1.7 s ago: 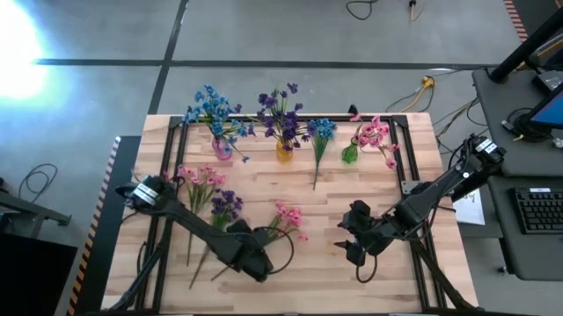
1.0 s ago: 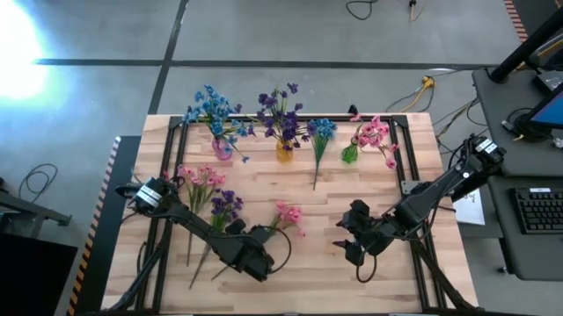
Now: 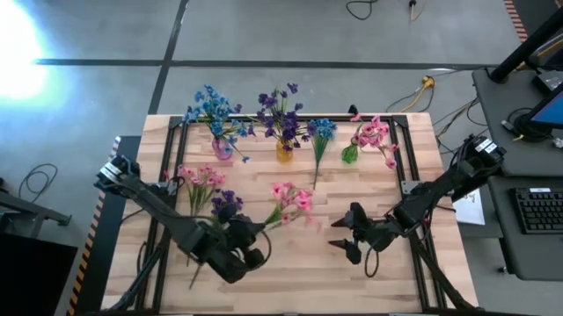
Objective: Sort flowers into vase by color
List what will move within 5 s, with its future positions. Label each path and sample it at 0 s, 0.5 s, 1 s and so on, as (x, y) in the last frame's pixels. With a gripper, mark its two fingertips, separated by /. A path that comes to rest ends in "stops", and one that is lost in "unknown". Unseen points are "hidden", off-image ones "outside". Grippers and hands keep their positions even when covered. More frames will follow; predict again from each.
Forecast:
pink flower bunch: (279, 214) (294, 221) (307, 229) (305, 228) (303, 222) (304, 226) (304, 224) (304, 220) (318, 197) (335, 176) (359, 130)
robot's left gripper: (264, 224)/(264, 224) (285, 234)/(285, 234) (288, 233)/(288, 233) (287, 231)/(287, 231) (285, 225)/(285, 225) (287, 232)/(287, 232) (287, 231)/(287, 231) (286, 226)/(288, 236) (273, 219)/(277, 233) (267, 216)/(271, 229) (262, 210)/(266, 223)
robot's right gripper: (329, 242)/(331, 227) (317, 239)/(317, 222) (298, 241)/(300, 224) (291, 240)/(292, 222) (296, 237)/(299, 218) (288, 235)/(289, 214) (283, 232)/(283, 219) (282, 224)/(282, 224) (303, 204)/(303, 204) (319, 180)/(319, 179) (338, 133)/(338, 132)

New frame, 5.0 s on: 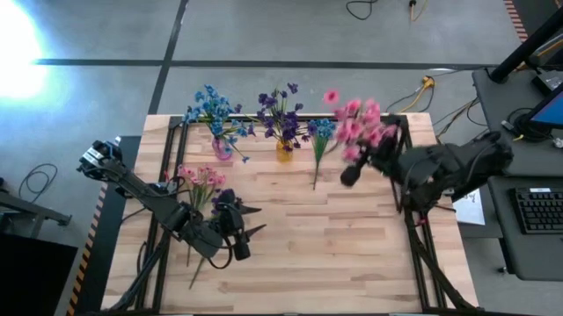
pink flower bunch: (359, 130) (379, 69) (399, 45) (402, 45) (396, 61) (392, 69) (391, 75) (391, 75) (387, 80) (383, 83) (379, 91)
robot's right gripper: (338, 133)/(338, 132) (359, 77)/(359, 77) (386, 53)/(386, 53) (386, 58)/(386, 58) (386, 71)/(386, 71) (378, 80)/(378, 79) (378, 86)/(378, 86) (376, 88)/(377, 88) (375, 91)/(375, 91) (372, 93)/(372, 93) (371, 95)/(372, 95)

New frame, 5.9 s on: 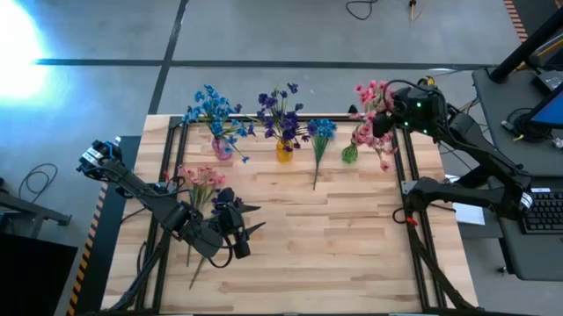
purple flower bunch: (218, 226) (218, 226) (218, 226) (218, 226) (218, 226) (218, 226) (218, 226) (220, 227) (224, 230) (244, 238) (268, 248)
robot's left gripper: (261, 208)/(265, 221) (261, 208)/(265, 221) (261, 208)/(265, 221) (261, 215)/(264, 228) (238, 236)/(242, 247) (213, 239)/(220, 247) (203, 243)/(212, 251) (204, 242)/(212, 249) (209, 248)/(209, 248) (216, 253)/(216, 253) (248, 249)/(248, 249)
robot's right gripper: (370, 111)/(380, 106) (374, 123)/(387, 116) (385, 126)/(399, 120) (399, 137)/(414, 134) (401, 155)/(414, 153) (398, 173)/(406, 172) (395, 174)/(401, 172) (394, 173)/(401, 171) (393, 170)/(399, 168) (394, 161)/(399, 158) (397, 153)/(397, 148)

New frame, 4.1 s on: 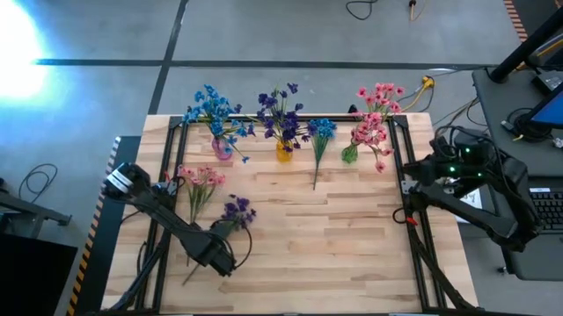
purple flower bunch: (225, 230) (249, 240) (273, 250) (287, 239) (288, 222) (288, 205) (289, 184) (289, 162) (288, 164) (285, 171) (284, 174)
robot's left gripper: (210, 248)/(210, 249) (220, 253)/(220, 253) (254, 252)/(254, 252) (270, 235)/(270, 235) (276, 226)/(276, 226) (281, 208)/(281, 208) (285, 176)/(285, 176) (285, 175)/(285, 175) (284, 186)/(284, 186) (288, 192)/(288, 192) (288, 192)/(288, 192)
robot's right gripper: (392, 167)/(398, 165) (395, 161)/(400, 157) (400, 150)/(399, 144) (408, 145)/(405, 137) (402, 151)/(397, 139) (405, 134)/(397, 120) (387, 124)/(378, 109) (347, 147)/(337, 131) (331, 164)/(325, 146) (304, 192)/(300, 172) (285, 199)/(281, 175)

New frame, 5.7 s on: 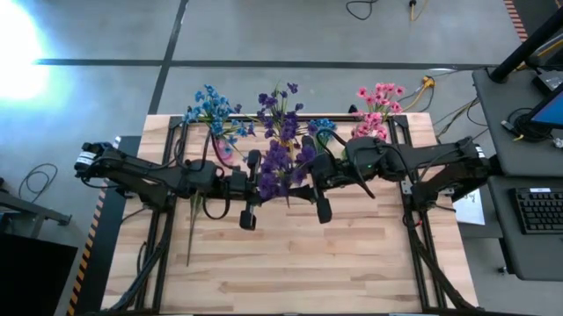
purple flower bunch: (283, 173) (287, 172) (297, 162) (283, 139) (267, 127) (262, 120) (264, 110) (264, 108) stops
robot's left gripper: (288, 192)/(288, 192) (287, 187)/(287, 189) (269, 185)/(268, 194) (239, 183)/(239, 191) (226, 180)/(226, 188) (227, 181)/(227, 189) (228, 181)/(227, 189) (231, 179)/(231, 187) (236, 177)/(237, 185) (243, 179)/(244, 187) (239, 172)/(240, 181)
robot's right gripper: (279, 192)/(277, 183) (279, 188)/(278, 185) (283, 181)/(283, 177) (271, 155)/(272, 151) (258, 133)/(258, 130) (255, 127)/(256, 124) (259, 116)/(260, 114) (261, 113)/(262, 110) (261, 116)/(262, 114) (261, 117)/(262, 115) (262, 111)/(263, 109)

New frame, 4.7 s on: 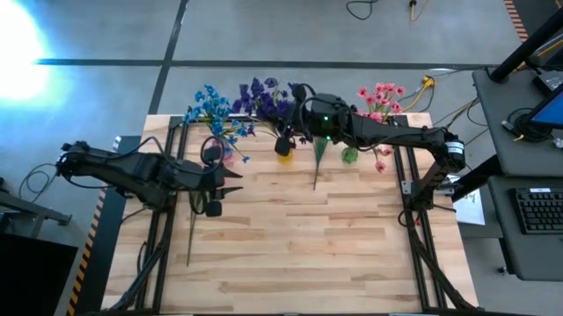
purple flower bunch: (266, 106) (262, 104) (264, 105) (267, 108) (268, 110) (268, 114) (267, 116) stops
robot's right gripper: (261, 115)/(262, 113) (260, 114)/(261, 111) (259, 117)/(260, 114) (262, 115)/(263, 113) (264, 118)/(265, 116) (265, 121)/(266, 118) (266, 123)/(266, 120) stops

